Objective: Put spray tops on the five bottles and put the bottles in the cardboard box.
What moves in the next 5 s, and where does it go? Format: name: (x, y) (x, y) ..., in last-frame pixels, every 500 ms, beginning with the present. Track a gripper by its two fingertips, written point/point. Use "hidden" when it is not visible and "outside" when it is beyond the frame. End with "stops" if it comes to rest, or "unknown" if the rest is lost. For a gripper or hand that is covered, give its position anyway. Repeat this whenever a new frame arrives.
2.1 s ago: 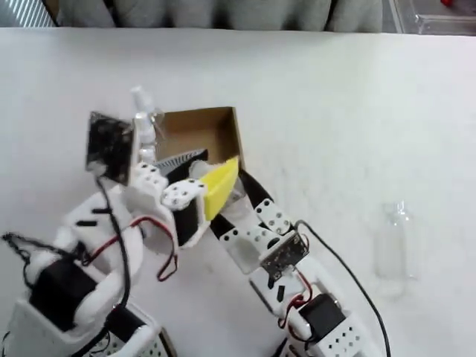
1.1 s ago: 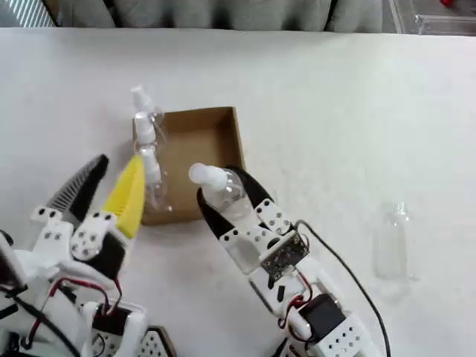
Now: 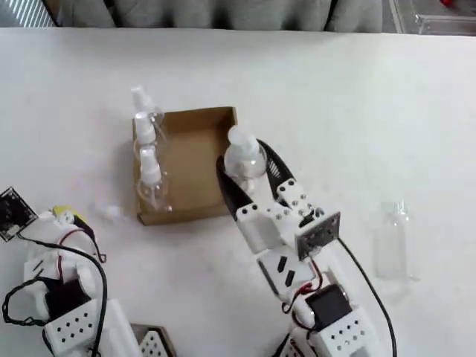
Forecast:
clear spray bottle with white top: (245, 162) (231, 148) (217, 134) (218, 115) (220, 95) (224, 113) (232, 154) (226, 169) (195, 158) (189, 177) (218, 195)
left gripper: (58, 208)/(65, 206) (58, 208)/(65, 206) (58, 208)/(65, 206) (67, 186)/(73, 184) (144, 187)/(150, 188) (193, 196)/(199, 200) (195, 193)/(202, 198) (196, 195)/(203, 200) (205, 221)/(212, 227) (200, 226)/(209, 232) (201, 218)/(210, 224)
right gripper: (219, 157)/(257, 139) (207, 143)/(243, 127) (194, 128)/(228, 116) (193, 109)/(232, 98) (190, 89)/(236, 77) (189, 110)/(239, 94) (195, 157)/(248, 137) (189, 175)/(243, 152) (159, 159)/(212, 135) (153, 184)/(205, 156) (182, 203)/(236, 177)

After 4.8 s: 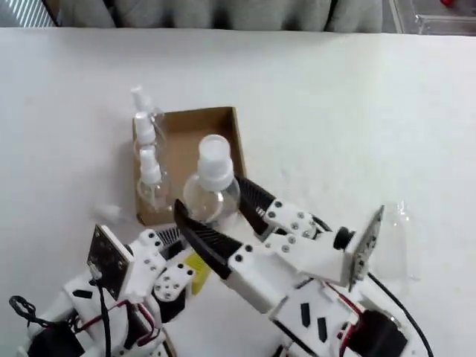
clear spray bottle with white top: (213, 190) (225, 202) (187, 172) (200, 187) (223, 212) (224, 227) (224, 232) (233, 220) (249, 177) (265, 134) (266, 117)
left gripper: (204, 224)/(212, 230) (198, 210)/(206, 216) (205, 229)/(213, 236) (213, 237)/(220, 244) (215, 236)/(222, 242) (202, 216)/(209, 222) (165, 193)/(170, 196) (119, 178)/(126, 180) (79, 181)/(86, 181) (39, 183)/(46, 181) (39, 183)/(46, 181)
right gripper: (178, 200)/(231, 175) (187, 207)/(244, 180) (152, 179)/(203, 152) (164, 195)/(219, 169) (187, 219)/(242, 189) (193, 240)/(239, 208) (193, 245)/(238, 210) (202, 232)/(246, 199) (222, 186)/(261, 165) (242, 140)/(277, 132) (243, 122)/(277, 116)

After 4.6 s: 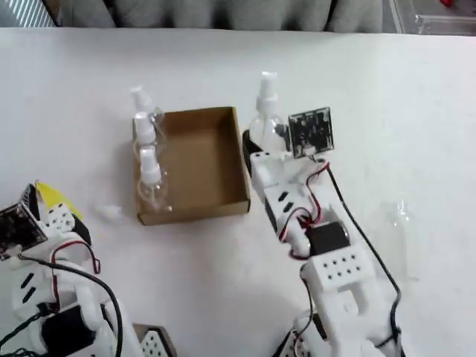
clear spray bottle with white top: (268, 125) (265, 116) (263, 106) (251, 106) (228, 120) (176, 138) (136, 155) (177, 173) (204, 165) (215, 154) (221, 141)
left gripper: (31, 184)/(38, 181) (42, 183)/(48, 181) (52, 183)/(59, 181) (86, 167)/(92, 167) (178, 196)/(186, 201) (213, 239)/(222, 248) (189, 225)/(202, 235) (191, 219)/(204, 229) (165, 189)/(172, 194) (127, 184)/(133, 186) (86, 185)/(93, 185)
right gripper: (246, 131)/(280, 125) (243, 120)/(276, 114) (239, 109)/(273, 104) (223, 105)/(266, 96) (189, 119)/(248, 100) (128, 147)/(187, 113) (99, 168)/(147, 132) (131, 179)/(164, 142) (164, 164)/(198, 135) (182, 151)/(215, 129) (196, 138)/(227, 124)

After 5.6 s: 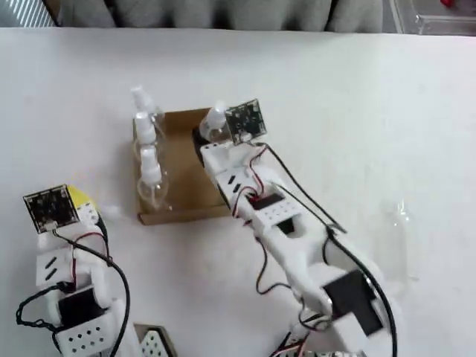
right gripper: (195, 128)/(226, 118) (191, 125)/(224, 115) (190, 129)/(224, 118) (187, 129)/(225, 115) (189, 126)/(228, 111) (192, 123)/(231, 107) (195, 120)/(234, 103) (212, 115)/(256, 97) (270, 158)/(320, 142) (353, 188)/(413, 182) (373, 219)/(434, 214)

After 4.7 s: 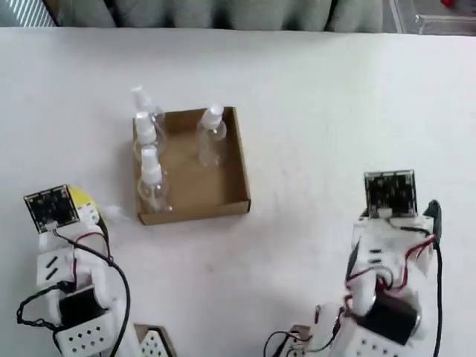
clear uncapped bottle: hidden hidden hidden hidden hidden hidden hidden (364, 239) (345, 240) stops
left gripper: (62, 187)/(69, 185) (63, 187)/(71, 186) (63, 187)/(71, 186) (63, 187)/(71, 186) (63, 187)/(71, 186) (63, 187)/(71, 186) (65, 188)/(72, 187) (73, 193)/(80, 190) (79, 199)/(89, 196) (81, 201)/(103, 195) (83, 204)/(116, 193)
right gripper: (367, 208)/(434, 201) (376, 227)/(434, 223) (384, 226)/(436, 226) (388, 224)/(433, 227) (385, 222)/(426, 227) (384, 222)/(419, 227) (379, 223)/(410, 228) (354, 231)/(387, 234) (331, 233)/(363, 235) stops

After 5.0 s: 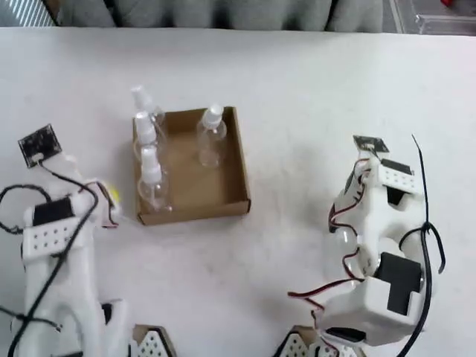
clear uncapped bottle: (344, 239) (344, 239) (344, 239) (345, 235) (364, 210) (345, 178) (284, 200) (232, 218) (220, 225) (216, 230) (216, 232)
white spray top with tube: (115, 214) (109, 223) (106, 227) (92, 199) (74, 167) (57, 138) (29, 124) (25, 108) (114, 91) (163, 113) (155, 129)
left gripper: (83, 204)/(116, 193) (89, 212)/(113, 202) (92, 214)/(107, 208) (75, 184)/(90, 175) (57, 154)/(73, 148) (33, 132)/(58, 117) outside outside (56, 62)/(107, 45) (133, 72)/(174, 72) (122, 94)/(163, 93)
right gripper: (331, 230)/(363, 232) (331, 230)/(363, 232) (331, 230)/(363, 232) (332, 224)/(365, 226) (349, 195)/(387, 198) (327, 147)/(367, 155) (261, 187)/(298, 172) (204, 220)/(238, 188) (190, 226)/(220, 197) (187, 232)/(215, 202) (187, 234)/(214, 204)

